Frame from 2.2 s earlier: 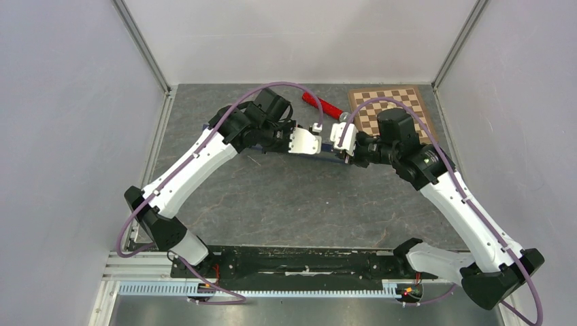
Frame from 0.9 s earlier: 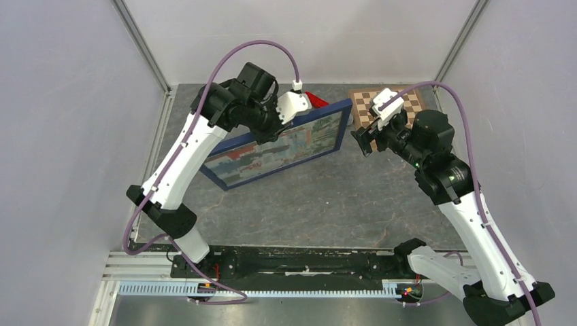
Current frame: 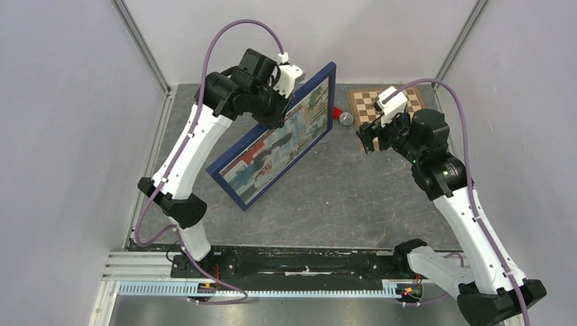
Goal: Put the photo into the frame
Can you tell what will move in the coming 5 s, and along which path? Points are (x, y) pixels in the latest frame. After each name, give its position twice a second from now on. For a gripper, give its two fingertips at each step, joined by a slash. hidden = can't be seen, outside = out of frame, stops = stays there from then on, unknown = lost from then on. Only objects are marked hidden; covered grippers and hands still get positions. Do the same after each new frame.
blue picture frame with photo: (278, 142) (275, 143) (274, 149) (274, 153) (280, 159) (286, 165) (288, 168) (290, 170) (291, 172) stops
robot's left gripper: (278, 120)/(283, 124) (268, 115)/(273, 116) (267, 122)/(271, 121) (257, 128)/(261, 127) (256, 139)/(260, 137) (258, 151)/(260, 149) (257, 158)/(259, 156) (257, 161)/(259, 158) (255, 164)/(258, 161) (253, 170)/(259, 164) (246, 170)/(255, 162)
robot's right gripper: (357, 130)/(380, 114) (357, 137)/(379, 123) (355, 144)/(375, 129) (351, 149)/(370, 135) (345, 155)/(362, 141) (339, 163)/(355, 149) (338, 168)/(354, 156) (336, 179)/(352, 170) (334, 182)/(349, 175) stops

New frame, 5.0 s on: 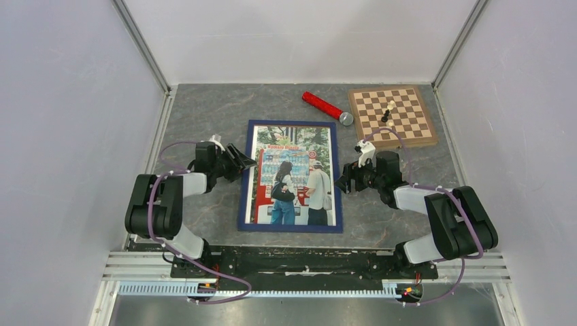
robot's left gripper: (246, 170)/(255, 162) (239, 172)/(249, 163) (234, 168)/(246, 160) (237, 174)/(250, 166) (245, 174)/(258, 168) (248, 169)/(261, 162) (240, 158)/(257, 152) (210, 136)/(232, 129) (186, 125)/(212, 119) (190, 137)/(216, 133) (190, 147)/(217, 145)
robot's right gripper: (335, 182)/(349, 175) (335, 180)/(349, 173) (335, 178)/(349, 170) (334, 184)/(348, 176) (328, 181)/(340, 174) (328, 175)/(340, 168) (335, 161)/(352, 147) (352, 149)/(376, 134) (360, 152)/(386, 141) (367, 154)/(394, 147) (370, 158)/(397, 151)

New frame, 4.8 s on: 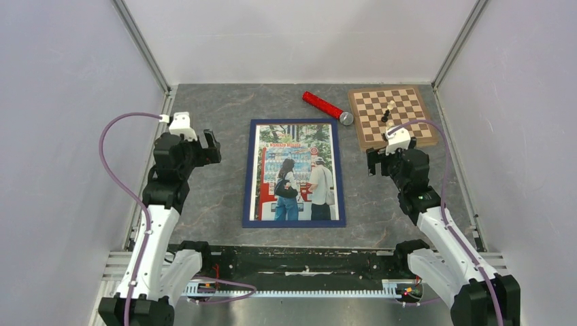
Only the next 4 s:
robot's right gripper: (369, 156)/(396, 148) (371, 159)/(398, 152) (376, 162)/(403, 154) (378, 158)/(407, 151) stops

